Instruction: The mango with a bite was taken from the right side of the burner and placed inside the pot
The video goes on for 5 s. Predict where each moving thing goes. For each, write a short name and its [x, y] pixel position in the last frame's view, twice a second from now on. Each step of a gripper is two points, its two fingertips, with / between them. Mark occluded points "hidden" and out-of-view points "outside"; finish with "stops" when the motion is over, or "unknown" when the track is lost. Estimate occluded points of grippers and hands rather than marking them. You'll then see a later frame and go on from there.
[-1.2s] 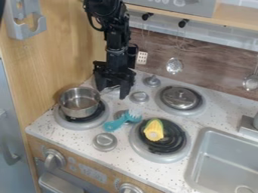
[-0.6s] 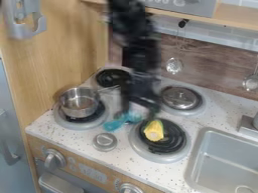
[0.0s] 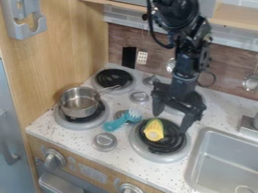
yellow and green toy mango: [154, 129] [154, 129] [154, 128] [153, 128] [153, 127] [156, 123] [159, 119] [161, 121] [162, 128] [160, 126] [157, 125]
black robot gripper: [156, 116]/[182, 133] [157, 117]/[185, 131] [150, 120]/[177, 133] [143, 123]/[170, 135] [136, 127]/[163, 137] [138, 128]/[157, 136] [141, 130]/[151, 135] [144, 120]/[157, 127] [149, 103]/[170, 115] [151, 111]/[168, 123] [154, 119]/[166, 131]

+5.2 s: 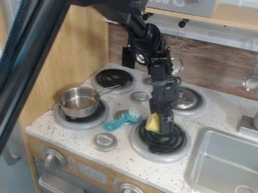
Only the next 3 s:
yellow and green toy mango: [156, 124] [139, 109] [121, 95] [106, 92] [86, 91] [79, 102] [83, 102]
black robot gripper: [155, 122]/[166, 134] [136, 108]/[148, 119] [117, 95]/[131, 103] [101, 93]/[116, 100] [81, 93]/[96, 100] [76, 95]/[94, 103] [93, 86]/[111, 94]

